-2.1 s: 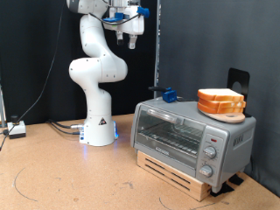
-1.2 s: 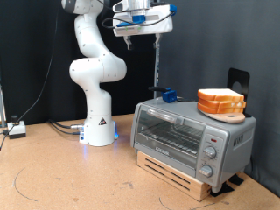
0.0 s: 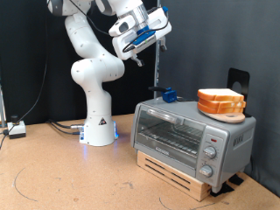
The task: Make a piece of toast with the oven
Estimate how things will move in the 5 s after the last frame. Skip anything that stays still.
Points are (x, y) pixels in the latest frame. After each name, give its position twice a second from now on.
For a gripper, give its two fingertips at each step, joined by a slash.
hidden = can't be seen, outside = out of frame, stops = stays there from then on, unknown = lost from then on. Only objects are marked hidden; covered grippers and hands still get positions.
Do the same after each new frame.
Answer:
glass oven door with handle: (167, 136) (167, 136) (167, 136) (167, 136) (167, 136) (167, 136) (167, 137) (164, 140) (159, 145) (156, 150) (156, 150)
gripper: (143, 64)/(162, 51) (138, 70)/(156, 58) (134, 77)/(152, 65) (131, 93)/(149, 81) (131, 101)/(150, 89) (135, 114)/(154, 103) (136, 120)/(154, 109) (123, 125)/(143, 116) (115, 133)/(137, 124) (110, 143)/(134, 135) (118, 146)/(141, 137)

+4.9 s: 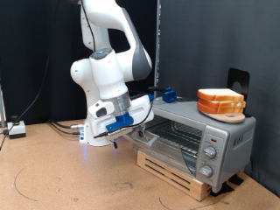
glass oven door with handle: (156, 150) (154, 153) (150, 160) (147, 168) (144, 176) stops
gripper: (117, 146)/(140, 137) (114, 149)/(138, 141) (102, 162)/(127, 156) (98, 174)/(124, 168) (93, 185)/(119, 180) (82, 187)/(108, 182) (94, 178)/(118, 168) (105, 155)/(126, 140) (109, 132)/(127, 114) (118, 120)/(133, 100) (141, 92)/(143, 70)

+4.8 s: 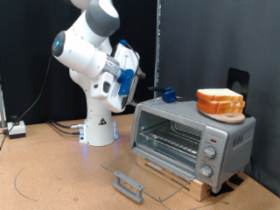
gripper: (136, 102)/(143, 79) (142, 86)/(141, 66) (150, 72)/(139, 59) (151, 60)/(140, 52) (150, 52)/(141, 46) (152, 54)/(142, 49) (157, 69)/(147, 66) (162, 80)/(152, 76) (166, 90)/(156, 84) (172, 96)/(162, 90) (175, 99)/(165, 92)

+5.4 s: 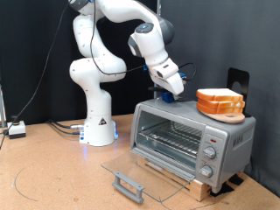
spatula with blue grip block: (169, 94) (169, 94) (169, 94) (169, 95) (169, 95) (170, 95) (171, 89) (169, 76) (161, 76) (142, 78) (123, 82)
gripper: (176, 98)/(167, 93) (174, 97)/(169, 94) (175, 97)/(169, 94) (176, 99)/(165, 94) (175, 99)/(165, 94) (173, 98)/(167, 95) (173, 93)/(168, 91) (173, 77)/(167, 75) (163, 77)/(160, 75) (140, 83)/(139, 80) (119, 86)/(118, 83)

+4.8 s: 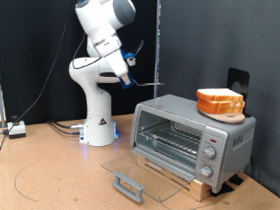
spatula with blue grip block: (129, 80) (114, 84) (129, 86) (141, 95) (147, 96) (155, 96) (163, 96) (166, 97) (167, 98) (168, 100) (164, 100)
gripper: (128, 83)/(127, 81) (113, 88)/(113, 85) (127, 90)/(127, 88) (138, 98)/(137, 95) (146, 99)/(144, 96) (154, 98)/(153, 95) (161, 100)/(160, 97) (167, 96)/(165, 93) (167, 94)/(166, 91) (167, 102)/(166, 99) (163, 102)/(162, 99)

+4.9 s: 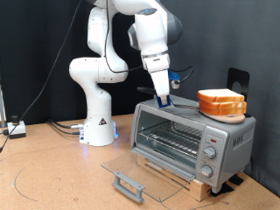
spatula with blue grip block: (166, 100) (157, 101) (158, 98) (164, 92) (170, 88) (179, 90) (188, 92) (196, 91) (192, 90) (184, 91) (161, 92)
slice of bread: (220, 96) (220, 96) (220, 96) (220, 96) (221, 95) (224, 95) (225, 95) (227, 93) (224, 90) (216, 88) (193, 90)
gripper: (164, 103)/(163, 99) (155, 104)/(154, 100) (156, 101)/(155, 97) (163, 95)/(161, 91) (168, 91)/(166, 88) (177, 92)/(175, 89) (186, 95)/(184, 92) (194, 94)/(192, 91) (193, 93)/(191, 90) (185, 94)/(184, 91) (160, 96)/(160, 92)

